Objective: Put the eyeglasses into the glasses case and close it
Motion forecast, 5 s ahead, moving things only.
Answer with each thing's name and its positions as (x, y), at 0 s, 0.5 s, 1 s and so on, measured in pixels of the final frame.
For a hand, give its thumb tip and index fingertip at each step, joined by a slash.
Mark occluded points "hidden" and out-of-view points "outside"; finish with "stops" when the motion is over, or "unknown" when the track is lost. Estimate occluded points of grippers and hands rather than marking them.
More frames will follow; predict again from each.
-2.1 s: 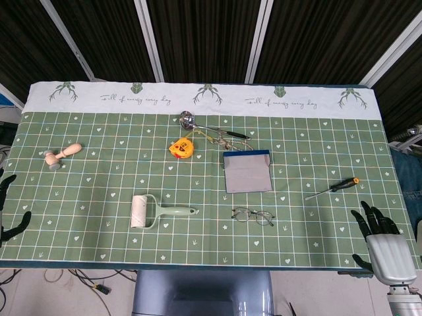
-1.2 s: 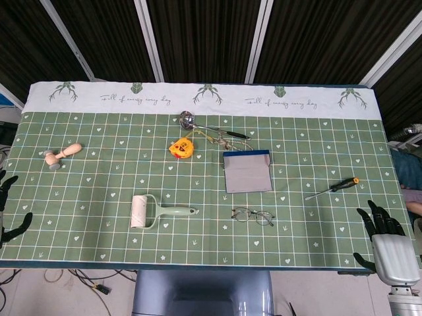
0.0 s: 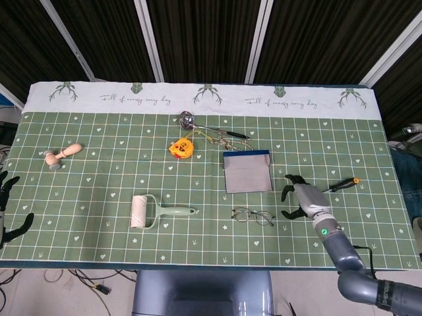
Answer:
thin-framed eyeglasses: (253, 216) (253, 216) (253, 216) (253, 216) (252, 215) (253, 206) (257, 186) (253, 175) (247, 172) (248, 166) (248, 163)
left robot hand: (32, 214)/(18, 177) (32, 214)/(18, 177) (31, 214)/(18, 177) (31, 213)/(18, 176) (30, 213)/(18, 176) (30, 213)/(17, 176) (29, 212)/(15, 175) (28, 212)/(14, 175) (27, 211)/(12, 174) stops
right robot hand: (282, 211)/(282, 200) (259, 215)/(260, 205) (254, 216)/(254, 208) (252, 216)/(253, 210) (251, 215)/(253, 211) (253, 206)/(254, 202) (256, 185)/(257, 181) (252, 174)/(253, 170) (246, 171)/(246, 167) (247, 165)/(247, 162) (249, 165)/(246, 151)

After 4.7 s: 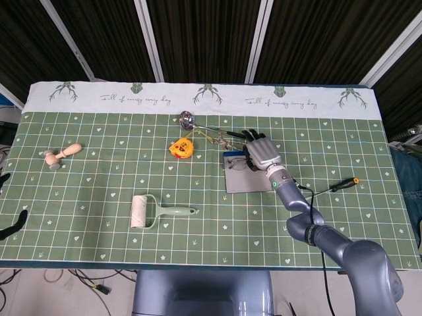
right robot hand: (247, 162)/(248, 159) (250, 166)/(245, 146) (255, 167)/(246, 138) (261, 173)/(253, 151) (261, 187)/(252, 168) (257, 184)/(248, 165) (257, 181)/(250, 161) (257, 177)/(250, 157) (255, 175)/(248, 156) (256, 193)/(251, 158) (264, 197)/(258, 161)

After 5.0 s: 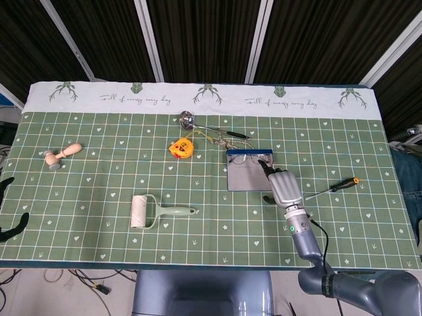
blue glasses case: (251, 170) (251, 170) (251, 170) (250, 169) (250, 169) (250, 169) (250, 166) (249, 159) (248, 156) stops
right robot hand: (264, 197)/(258, 161) (259, 197)/(254, 163) (256, 195)/(252, 163) (255, 192)/(252, 163) (255, 191)/(252, 165) (255, 190)/(252, 168) (255, 186)/(251, 169) (255, 177)/(252, 163) (254, 170)/(251, 157) (252, 167)/(249, 155) (250, 166)/(248, 158)

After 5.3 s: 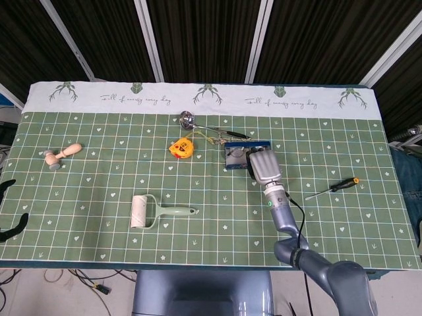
thin-framed eyeglasses: (247, 151) (244, 153) (232, 169) (237, 174) hidden hidden hidden hidden hidden hidden hidden
blue glasses case: (248, 155) (245, 155) (231, 168) (238, 173) stops
right robot hand: (249, 165)/(248, 158) (249, 166)/(247, 159) (243, 175)/(239, 165) (247, 178)/(244, 159) (248, 179)/(239, 161) (247, 176)/(236, 158) (243, 174)/(232, 157) (241, 175)/(228, 155) (243, 176)/(226, 146) (253, 181)/(238, 149) (253, 182)/(239, 153)

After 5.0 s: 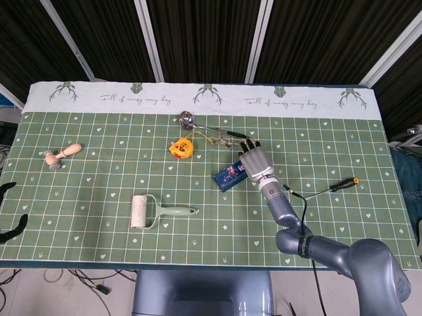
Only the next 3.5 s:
right robot hand: (253, 182)/(239, 153) (254, 181)/(239, 149) (258, 180)/(243, 145) (261, 185)/(249, 154) (259, 187)/(249, 156) (258, 186)/(247, 156) (271, 180)/(261, 147) (316, 206)/(317, 165)

